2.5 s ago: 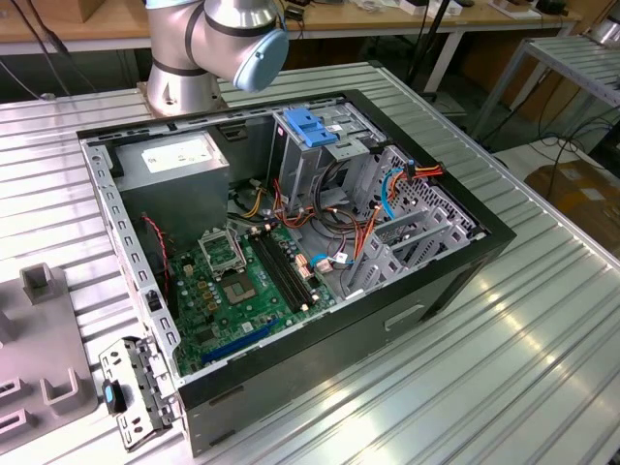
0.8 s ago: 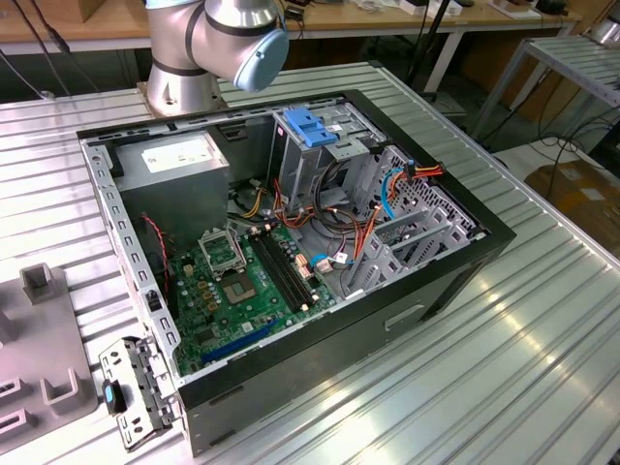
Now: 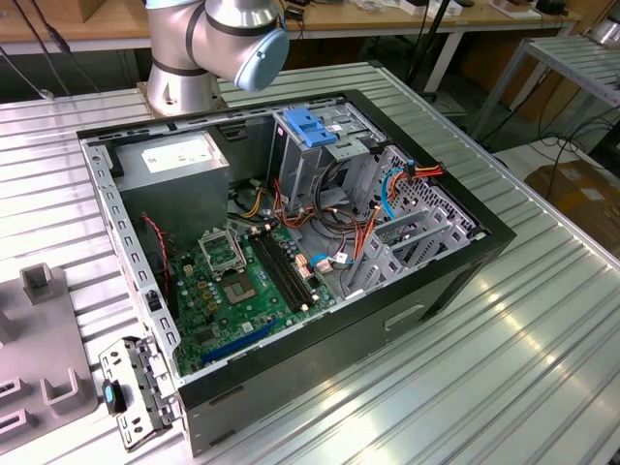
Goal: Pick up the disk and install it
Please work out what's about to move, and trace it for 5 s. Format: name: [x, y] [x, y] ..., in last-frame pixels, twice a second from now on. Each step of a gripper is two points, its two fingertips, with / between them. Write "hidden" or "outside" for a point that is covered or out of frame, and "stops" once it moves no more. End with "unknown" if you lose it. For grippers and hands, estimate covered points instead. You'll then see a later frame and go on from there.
hard disk in blue caddy: hidden hidden hidden hidden hidden hidden [2, 174] [3, 162] [5, 150] [6, 139] [9, 131]

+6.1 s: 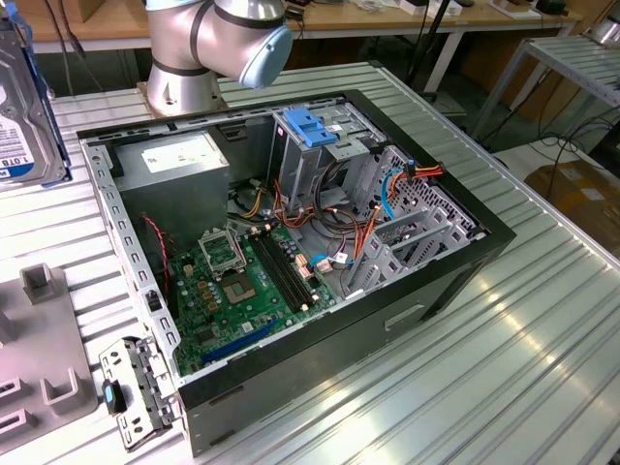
hard disk in blue caddy: [15, 114] [21, 112] [27, 109] [34, 106] [43, 104] [53, 103] [63, 102] [74, 100] [82, 99] [91, 98] [101, 97]
gripper: outside outside outside outside outside outside [13, 72]/[18, 91] [23, 71]/[29, 90] [35, 70]/[41, 88] [46, 69]/[52, 87] [57, 68]/[64, 86]

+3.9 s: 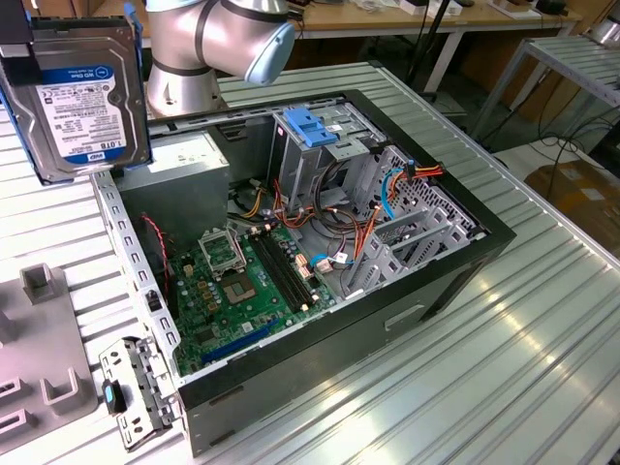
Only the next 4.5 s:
hard disk in blue caddy: [80, 99] [89, 98] [99, 97] [108, 96] [119, 94] [134, 93] [141, 93] [146, 95] [155, 96] [167, 96]
gripper: [32, 71]/[37, 89] [44, 69]/[50, 87] [55, 68]/[62, 86] [66, 67]/[73, 85] [82, 66]/[90, 83] [97, 65]/[105, 81] [105, 65]/[113, 82] [109, 68]/[117, 85] [115, 69]/[124, 86] [129, 68]/[138, 85]

